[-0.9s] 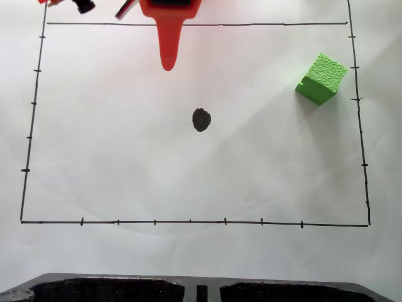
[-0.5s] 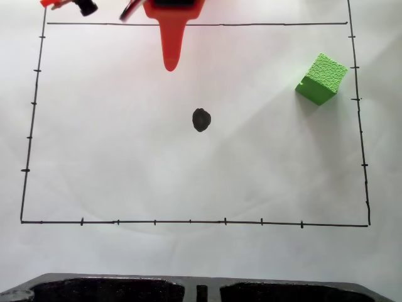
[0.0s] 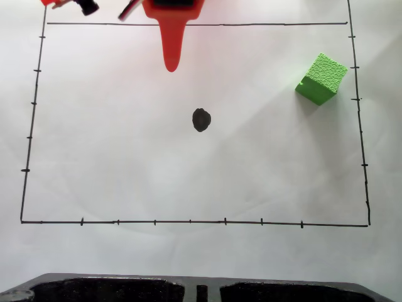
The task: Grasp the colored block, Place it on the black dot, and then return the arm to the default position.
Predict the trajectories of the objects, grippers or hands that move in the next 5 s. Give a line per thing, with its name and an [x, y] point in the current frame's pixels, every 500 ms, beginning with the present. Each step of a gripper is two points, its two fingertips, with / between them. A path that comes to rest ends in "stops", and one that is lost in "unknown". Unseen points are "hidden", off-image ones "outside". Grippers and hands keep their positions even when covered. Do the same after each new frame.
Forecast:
orange gripper: [171, 70]/[172, 65] [194, 62]/[194, 57] [258, 44]/[257, 38] [313, 39]/[310, 27] [324, 76]/[330, 43] [318, 104]/[333, 58] [320, 106]/[337, 61] [312, 108]/[333, 63] [305, 104]/[328, 64] [308, 96]/[325, 66] [309, 94]/[320, 66]

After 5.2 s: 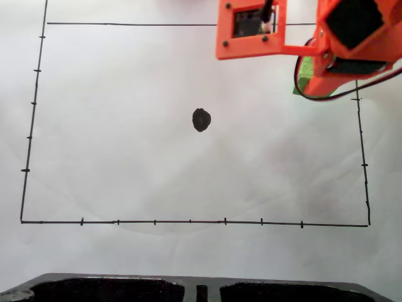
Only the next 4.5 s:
green cube block: [316, 75] [257, 91] [203, 103] [190, 115] hidden hidden hidden [200, 116] stops
orange gripper: [310, 94]/[318, 65] [256, 110]/[258, 79] [202, 123]/[203, 93] [188, 136]/[189, 104] [197, 137]/[198, 106] [195, 142]/[196, 103] [189, 130]/[190, 89] [180, 108]/[179, 69] [163, 74]/[163, 56] [162, 64]/[163, 59]

